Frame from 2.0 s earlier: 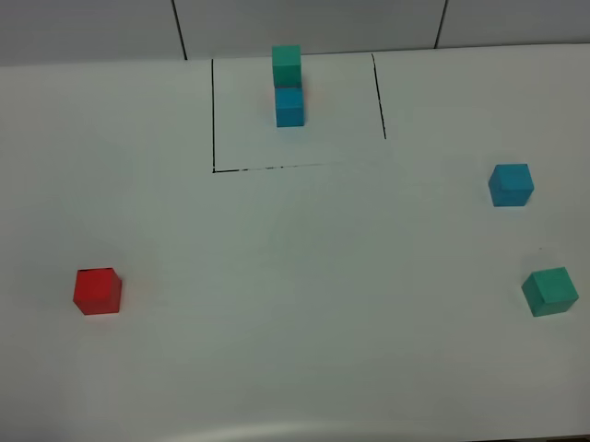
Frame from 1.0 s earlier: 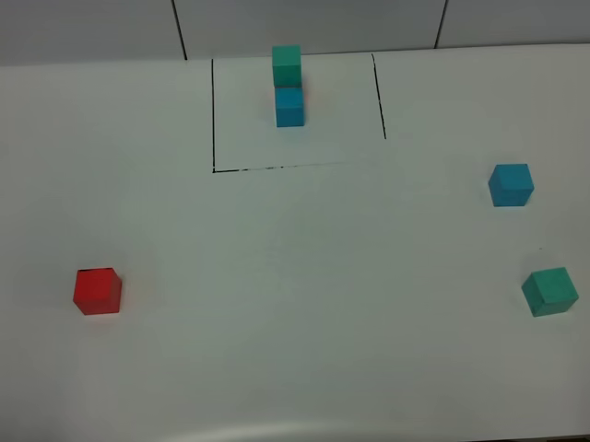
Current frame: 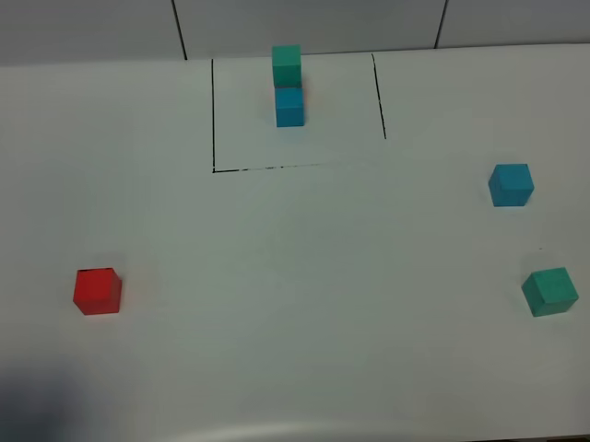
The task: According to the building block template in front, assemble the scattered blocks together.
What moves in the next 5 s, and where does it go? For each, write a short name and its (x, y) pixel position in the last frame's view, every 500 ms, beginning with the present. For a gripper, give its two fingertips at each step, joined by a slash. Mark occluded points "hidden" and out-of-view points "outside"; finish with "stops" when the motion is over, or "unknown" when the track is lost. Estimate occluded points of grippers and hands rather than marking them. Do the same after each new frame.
red cube: (98, 291) (98, 291) (98, 291) (98, 291) (98, 291) (98, 291) (99, 289) (124, 255) (198, 226) (277, 208) (306, 215)
left gripper: outside outside (95, 274)/(2, 272) (102, 280)/(15, 279) (114, 291)/(37, 291) (126, 302)/(58, 302) (117, 301)/(72, 299) (135, 253)/(108, 266) (201, 211)/(195, 241) (277, 192)/(278, 219) (307, 199)/(308, 227)

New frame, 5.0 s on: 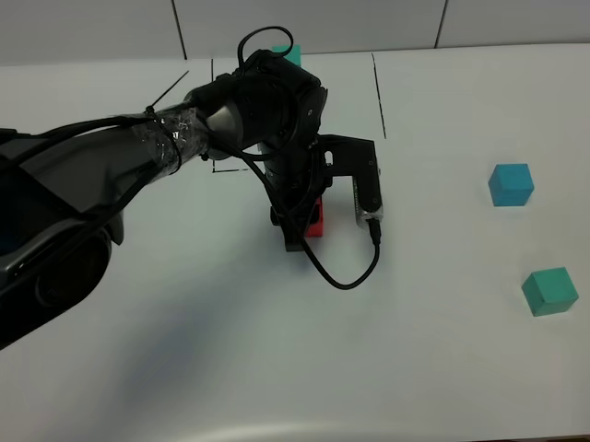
red cube: (306, 215) (315, 208) stops
left gripper: (307, 199)/(308, 227) (315, 192)/(316, 220) (316, 189)/(317, 225) (317, 172)/(318, 223) (276, 132)/(271, 174) (171, 76)/(152, 99) (72, 88)/(49, 115) outside outside outside outside

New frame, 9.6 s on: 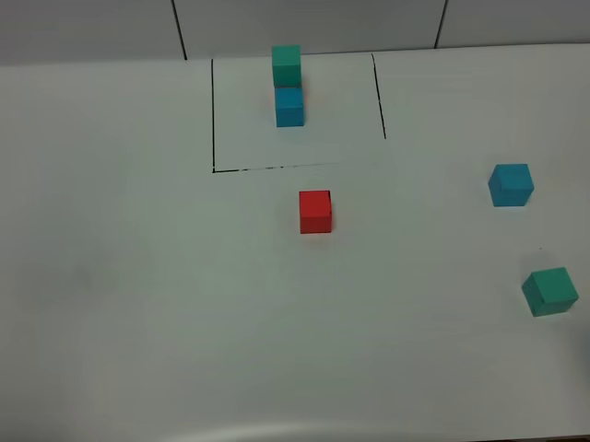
blue cube: (511, 185) (511, 185) (511, 185) (511, 185) (510, 186) (450, 203) (397, 210) (370, 209) (356, 211) (348, 212) (346, 212)
right gripper: outside outside (501, 176)/(582, 169) (485, 182)/(561, 174) (498, 197)/(532, 192) (443, 215)/(460, 194) (401, 224)/(403, 196) (373, 222)/(373, 195) (359, 223)/(358, 196) (352, 224)/(350, 196) (349, 224)/(348, 196)

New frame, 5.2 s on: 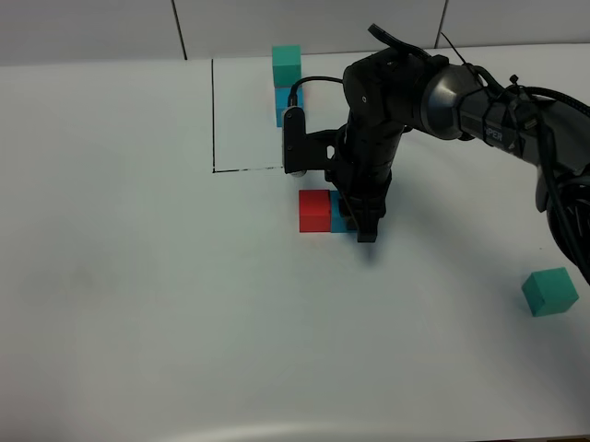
green cube: (550, 292) (550, 292) (550, 292) (550, 292) (550, 292) (550, 292) (516, 275) (430, 232) (344, 190) (320, 196) (320, 194)
right gripper: (349, 224)/(348, 196) (365, 222)/(367, 187) (381, 220)/(386, 178) (429, 233)/(450, 194) (500, 267)/(548, 241) (526, 295)/(587, 278) (493, 286)/(544, 269) (419, 246)/(444, 222) (345, 206)/(343, 176) (320, 211)/(318, 181) (321, 209)/(319, 180)

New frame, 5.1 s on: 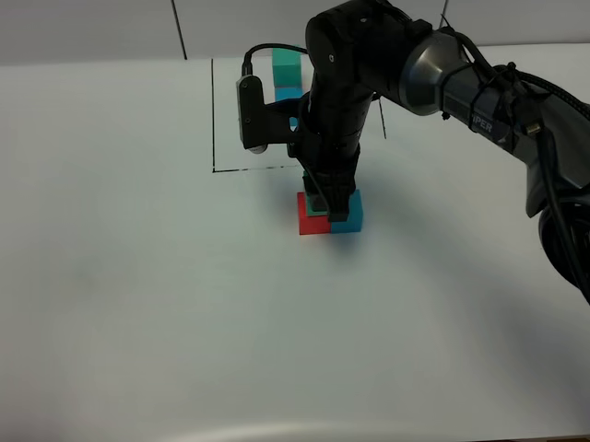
right gripper: (322, 208)/(320, 179) (313, 207)/(313, 176) (313, 211)/(313, 180) (313, 211)/(313, 180) (315, 208)/(315, 175) (325, 195)/(326, 152) (380, 192)/(398, 152) (427, 213)/(460, 179) (427, 228)/(455, 191) (385, 213)/(393, 170) (341, 222)/(344, 174)

